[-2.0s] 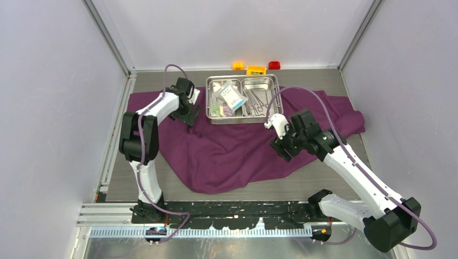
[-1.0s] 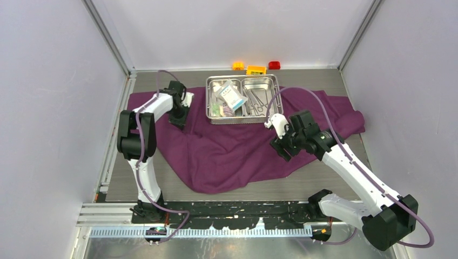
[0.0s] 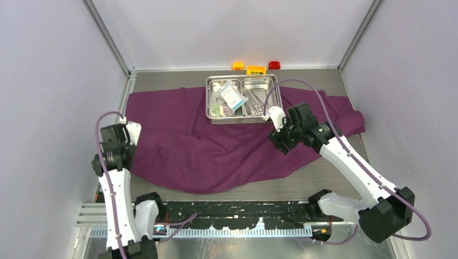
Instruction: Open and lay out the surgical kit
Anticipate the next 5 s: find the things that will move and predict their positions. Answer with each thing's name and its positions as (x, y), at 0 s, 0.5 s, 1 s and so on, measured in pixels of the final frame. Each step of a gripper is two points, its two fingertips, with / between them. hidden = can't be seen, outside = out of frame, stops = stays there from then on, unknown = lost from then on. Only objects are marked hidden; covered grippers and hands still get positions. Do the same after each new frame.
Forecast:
purple surgical cloth: (230, 136) (226, 139) (224, 140) (224, 140) (224, 140) (223, 140) stops
robot's left gripper: (120, 163)/(121, 163) (104, 180)/(112, 183) (107, 140)/(130, 151) (142, 128)/(162, 141) (147, 127)/(166, 140) (147, 126)/(166, 140) (147, 125)/(165, 140) (146, 123)/(164, 138) (152, 119)/(170, 134) stops
robot's right gripper: (277, 147)/(285, 135) (292, 145)/(301, 134) (326, 143)/(343, 139) (330, 141)/(345, 144) (329, 139)/(331, 140) (325, 123)/(325, 123) (304, 109)/(305, 109) (302, 94)/(309, 94) (331, 101)/(341, 105) (324, 107)/(334, 112) (321, 105)/(326, 108)

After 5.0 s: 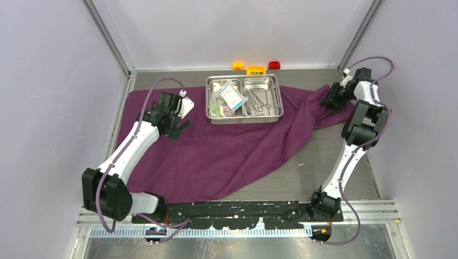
purple surgical cloth: (220, 140) (220, 140) (227, 140) (234, 141) (235, 141) (235, 141) (235, 141) (237, 142) (241, 143) stops
robot's left gripper: (155, 119)/(172, 134) (155, 119)/(172, 134) (157, 119)/(174, 135) (156, 121)/(173, 137) (158, 122)/(174, 138) (159, 123)/(174, 139) (160, 121)/(175, 138) (159, 120)/(174, 137) (158, 120)/(172, 137) (157, 125)/(171, 142) (157, 111)/(175, 123)
robot's right gripper: (321, 105)/(326, 108) (324, 107)/(324, 107) (358, 113)/(358, 113) (369, 147)/(369, 147) (352, 150)/(363, 148) (342, 147)/(356, 145) (344, 151)/(358, 150) (345, 164)/(354, 163) (353, 189)/(360, 187) (356, 182)/(364, 180) (328, 123)/(338, 121)

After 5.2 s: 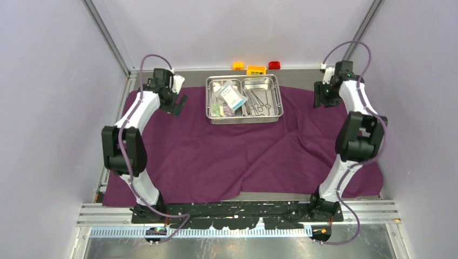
robot's left gripper: (158, 106)/(176, 114) (161, 104)/(179, 106) (161, 106)/(178, 106) (158, 103)/(176, 103) (159, 103)/(176, 103) (159, 105)/(176, 105) (159, 105)/(176, 105) (158, 104)/(175, 104) (157, 102)/(175, 103) stops
robot's right gripper: (316, 107)/(325, 107) (314, 97)/(323, 97) (320, 92)/(320, 92) (317, 91)/(324, 92) (318, 90)/(333, 92) (316, 96)/(328, 98) (321, 97)/(321, 97) (324, 89)/(324, 89) (326, 87)/(326, 87) (329, 89)/(334, 88) (322, 90)/(331, 89)

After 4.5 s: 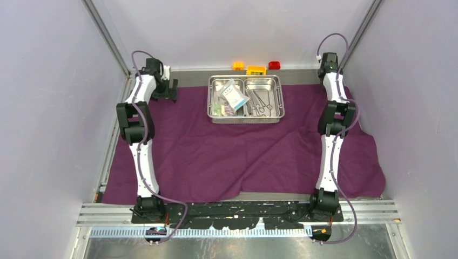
robot's left gripper: (158, 101)/(175, 102) (155, 100)/(172, 101) (160, 101)/(163, 101) (160, 101)/(160, 101) (155, 100)/(155, 100) (154, 99)/(154, 99) (146, 96)/(154, 98) (138, 92)/(153, 98) (137, 90)/(156, 95) (143, 118)/(162, 125) (147, 140)/(163, 150)
robot's right gripper: (329, 89)/(335, 88) (322, 90)/(331, 89) (320, 94)/(329, 93) (321, 93)/(330, 92) (322, 94)/(331, 93) (322, 95)/(331, 94) (323, 96)/(332, 95) (334, 97)/(343, 95) (327, 100)/(339, 99) (320, 145)/(332, 140) (319, 167)/(328, 162)

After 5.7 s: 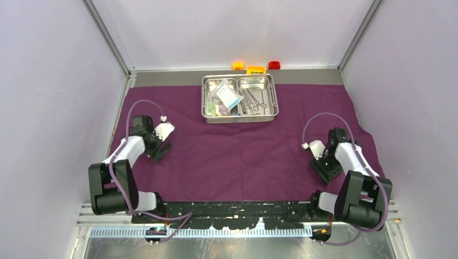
robot's left gripper: (143, 145)/(157, 157) (135, 147)/(148, 159) (135, 148)/(147, 159) (133, 154)/(145, 166) (135, 153)/(146, 164) (135, 153)/(147, 165) (134, 154)/(146, 165) (134, 154)/(146, 165) (134, 154)/(146, 165) (131, 155)/(143, 166) (124, 144)/(140, 154)
robot's right gripper: (325, 183)/(334, 177) (332, 141)/(344, 138) (333, 130)/(344, 129) (345, 142)/(357, 142) (348, 155)/(361, 154) (350, 172)/(361, 171) (352, 177)/(364, 175) (357, 183)/(369, 181) (363, 195)/(374, 194) (366, 199)/(377, 198) (367, 176)/(380, 175)

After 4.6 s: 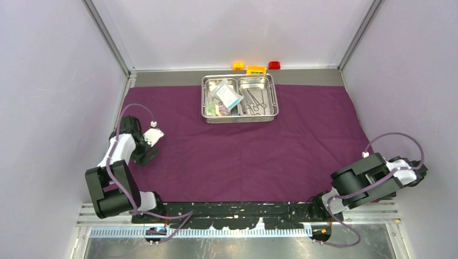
robot's left gripper: (130, 154)/(143, 166) (123, 141)/(140, 150) (131, 135)/(147, 139) (135, 120)/(150, 122) (140, 112)/(154, 114) (137, 107)/(152, 109) (137, 111)/(153, 113) (139, 138)/(156, 144) (137, 147)/(154, 152) (138, 152)/(154, 158) (138, 154)/(153, 161)
robot's right gripper: (366, 198)/(377, 197) (357, 167)/(369, 166) (334, 148)/(345, 147) (329, 141)/(339, 140) (320, 120)/(330, 119) (322, 120)/(333, 120) (319, 129)/(329, 128) (288, 144)/(295, 138) (257, 160)/(260, 152) stops

